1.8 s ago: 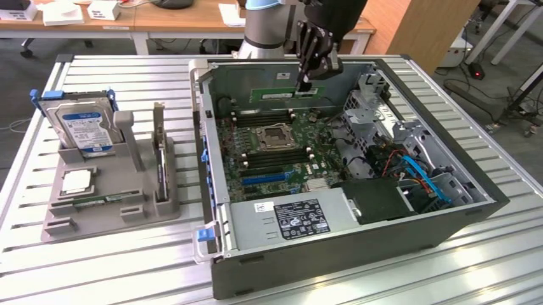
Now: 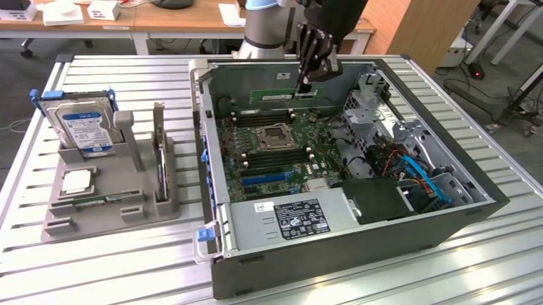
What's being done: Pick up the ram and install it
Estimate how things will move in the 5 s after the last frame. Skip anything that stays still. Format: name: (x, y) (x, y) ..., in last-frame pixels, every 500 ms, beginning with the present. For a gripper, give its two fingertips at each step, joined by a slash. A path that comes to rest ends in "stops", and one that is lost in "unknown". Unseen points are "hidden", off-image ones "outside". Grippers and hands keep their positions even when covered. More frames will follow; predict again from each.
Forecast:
green RAM stick: (288, 96) (287, 97) (287, 97) (287, 98) (286, 101) (286, 103) (285, 104) stops
gripper: (301, 89)/(301, 90) (301, 90)/(301, 90) (301, 91)/(301, 91) (300, 92)/(300, 92) (300, 94)/(300, 94) (299, 97)/(299, 97) stops

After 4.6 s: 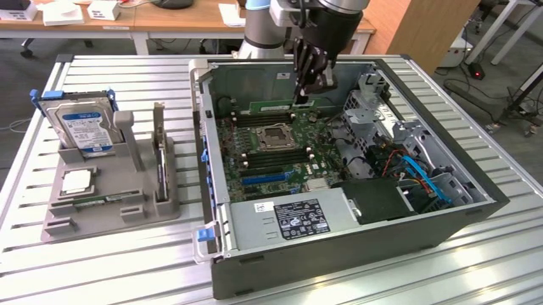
green RAM stick: (285, 107) (285, 107) (284, 108) (284, 108) (284, 109) (284, 111) (284, 112) (283, 114) (283, 115) stops
gripper: (298, 101)/(298, 101) (298, 101)/(298, 101) (298, 102)/(298, 102) (298, 102)/(298, 103) (297, 103)/(298, 103) (297, 105)/(297, 105) (297, 106)/(297, 107) (296, 107)/(296, 108) (296, 108)/(296, 109) stops

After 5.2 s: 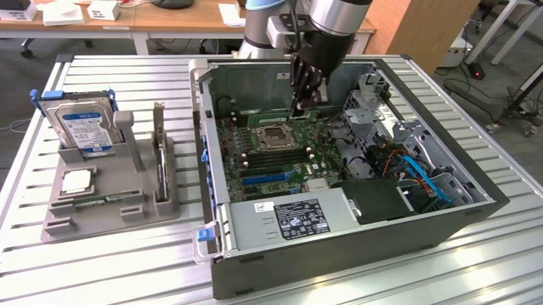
green RAM stick: (282, 119) (281, 123) (281, 126) (281, 129) (280, 131) (279, 133) (279, 134) (279, 136) stops
gripper: (295, 113)/(295, 113) (294, 116)/(294, 116) (293, 119)/(294, 119) (293, 121)/(293, 122) (292, 124)/(292, 124) (292, 126)/(292, 126) (291, 128)/(291, 128) (291, 129)/(291, 130) stops

